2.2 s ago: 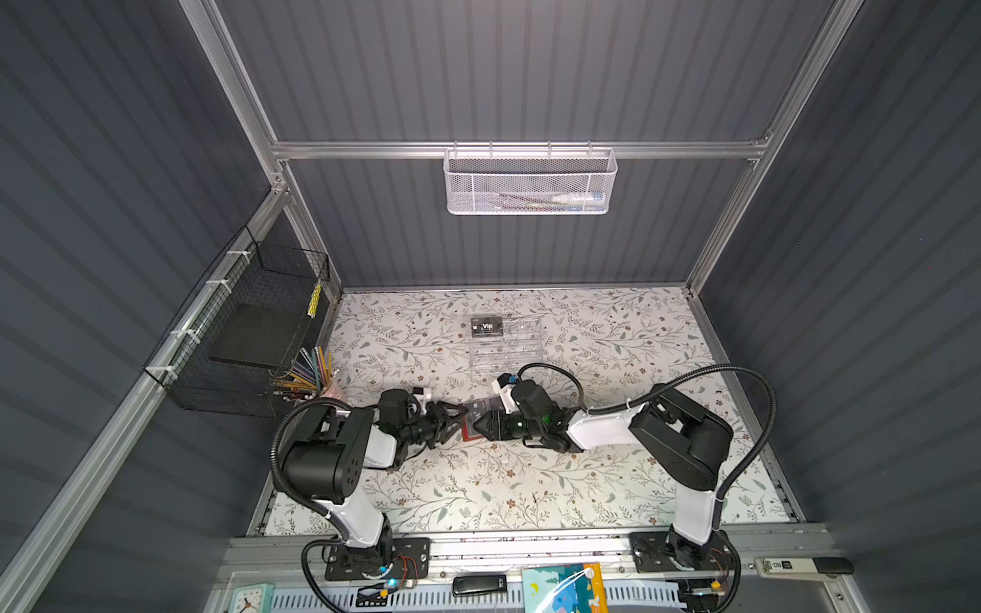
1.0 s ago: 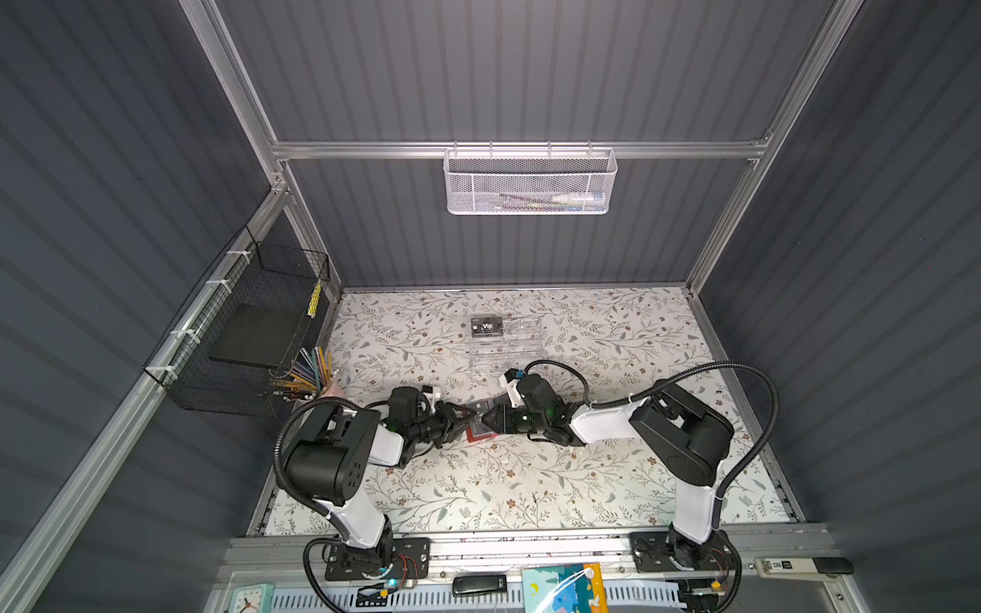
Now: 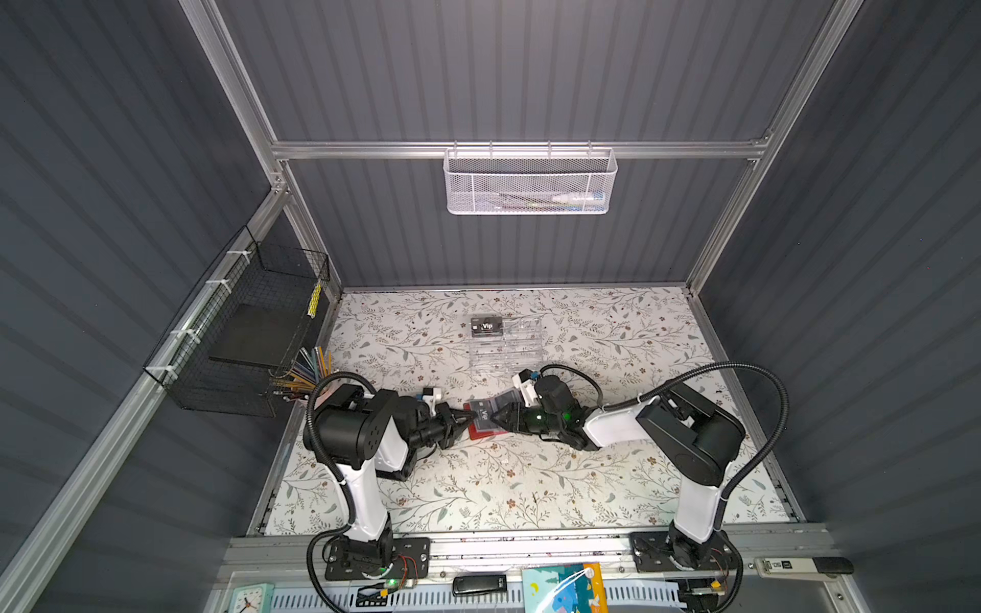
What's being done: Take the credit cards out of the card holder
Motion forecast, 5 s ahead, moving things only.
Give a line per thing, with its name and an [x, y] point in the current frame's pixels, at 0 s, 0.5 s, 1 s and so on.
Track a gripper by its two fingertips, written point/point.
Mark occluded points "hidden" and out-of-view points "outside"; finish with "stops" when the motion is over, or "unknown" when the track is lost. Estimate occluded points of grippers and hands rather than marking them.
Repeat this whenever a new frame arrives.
robot's right gripper: [491, 417]/[499, 418] [499, 412]/[506, 414] [502, 408]/[506, 410] [503, 406]/[505, 408] [505, 406]/[506, 407] [506, 406]/[506, 406] [509, 407]/[509, 407] [513, 404]/[513, 404] [512, 408]/[513, 409] stops

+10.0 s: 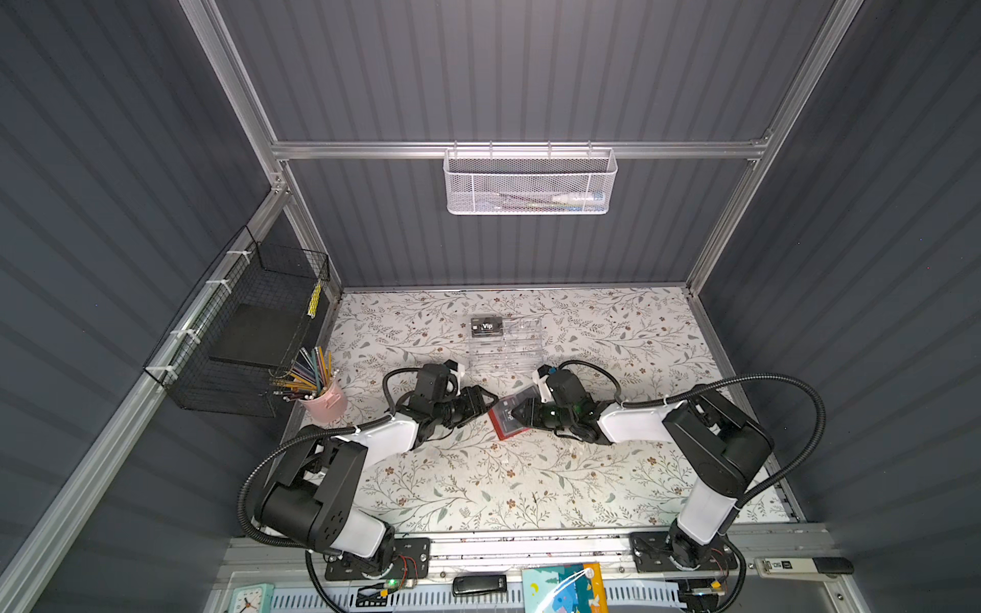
black credit card: [527, 405] [528, 403] [529, 403] [530, 403] [530, 403] [530, 403] [531, 403] [531, 400] [520, 377] [516, 348] [501, 336]
robot's left gripper: [482, 409]/[497, 400] [492, 406]/[512, 388] [495, 404]/[514, 386] [495, 405]/[513, 389] [495, 405]/[512, 390] [495, 405]/[512, 390] [495, 406]/[512, 391] [495, 406]/[511, 391] [488, 402]/[510, 388] [466, 391]/[493, 380] [454, 398]/[483, 388]
robot's right gripper: [511, 410]/[521, 411] [514, 414]/[523, 416] [513, 416]/[521, 417] [515, 416]/[520, 418] [514, 414]/[517, 415] [518, 411]/[519, 411] [520, 410]/[520, 411] [526, 405]/[526, 405] [527, 376]/[527, 376] [525, 344]/[525, 344] [507, 335]/[507, 334]

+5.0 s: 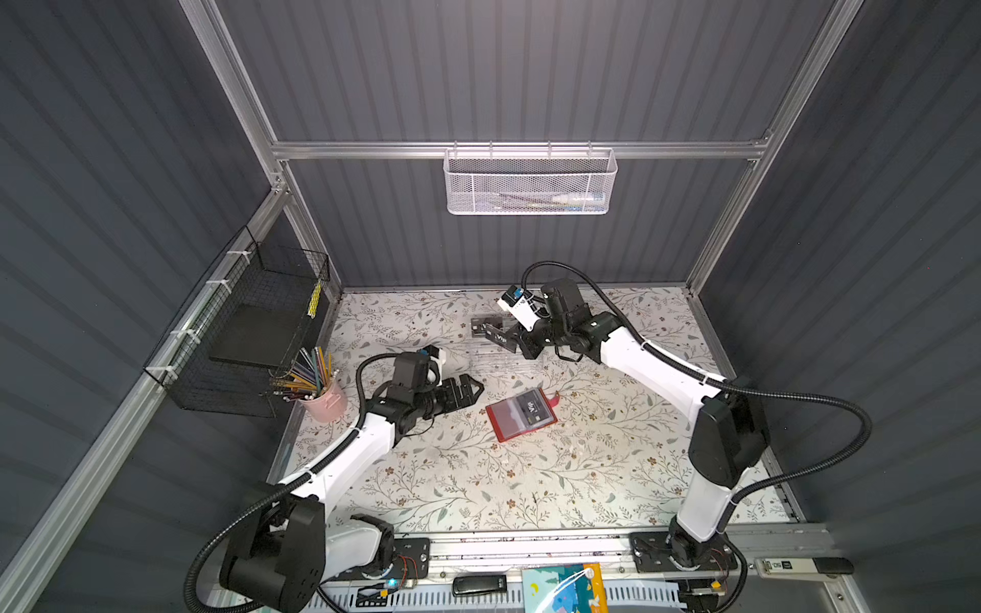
black credit card: [500, 336] [491, 331] [489, 329] [487, 326] stops
robot's left gripper: [453, 398]/[483, 388] [448, 398]/[477, 386] [443, 399]/[470, 384] [447, 396]/[472, 381] [450, 395]/[474, 380] [451, 392]/[475, 377] [451, 392]/[475, 377] [451, 391]/[475, 376] [450, 388]/[474, 374] [448, 382]/[471, 368] [443, 385]/[466, 371]
robot's right gripper: [506, 335]/[506, 334] [492, 330]/[492, 330] [492, 328]/[492, 328] [490, 325]/[490, 325] [489, 324]/[489, 324] [489, 321]/[489, 319] [489, 321]/[489, 320] [488, 327]/[489, 324] [488, 318]/[491, 305] [482, 319]/[489, 298] [479, 327]/[485, 308]

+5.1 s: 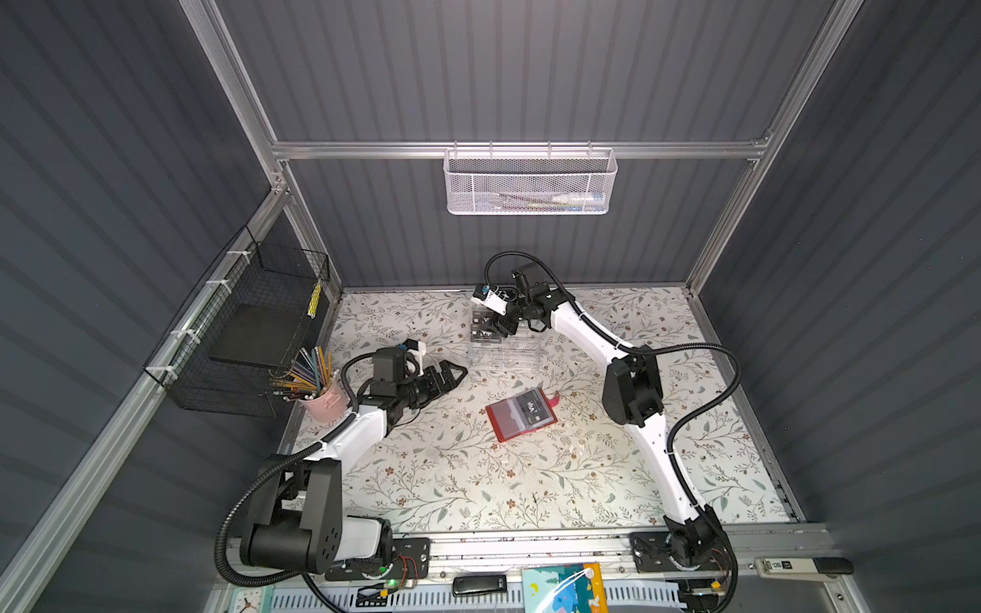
robot's right gripper: [479, 327]/[485, 307] [480, 324]/[484, 310] [478, 325]/[482, 311] [478, 322]/[481, 309] [487, 316]/[491, 306] [489, 320]/[492, 310] [491, 322]/[493, 314] [491, 321]/[492, 317] [491, 318]/[491, 318] [494, 307]/[494, 306] [492, 310]/[492, 310]

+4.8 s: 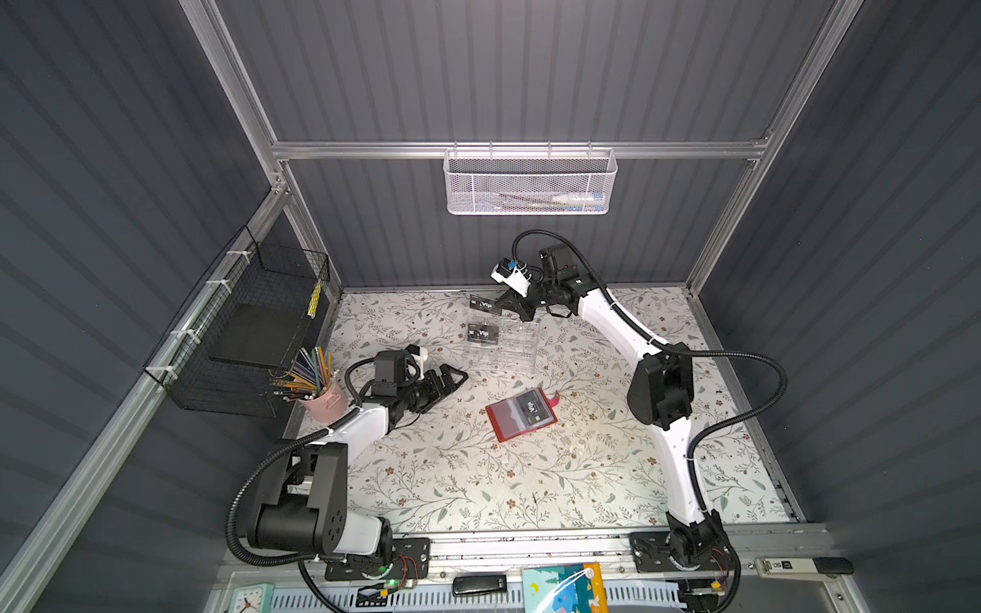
black credit card: [484, 305] [481, 325] stops
robot's left gripper: [444, 392]/[466, 376] [445, 392]/[466, 376] [445, 392]/[466, 376] [445, 391]/[466, 375] [445, 390]/[466, 374] [455, 396]/[474, 380] [488, 413]/[504, 396] [505, 408]/[521, 391] stops
robot's right gripper: [494, 304]/[494, 303] [489, 322]/[489, 322] [490, 327]/[490, 327] [488, 329]/[491, 322] [489, 322]/[493, 310] [503, 336]/[519, 309] [533, 391]/[560, 383] [538, 403]/[554, 401] [538, 401]/[542, 401] [535, 404]/[536, 404] [529, 408]/[530, 408]

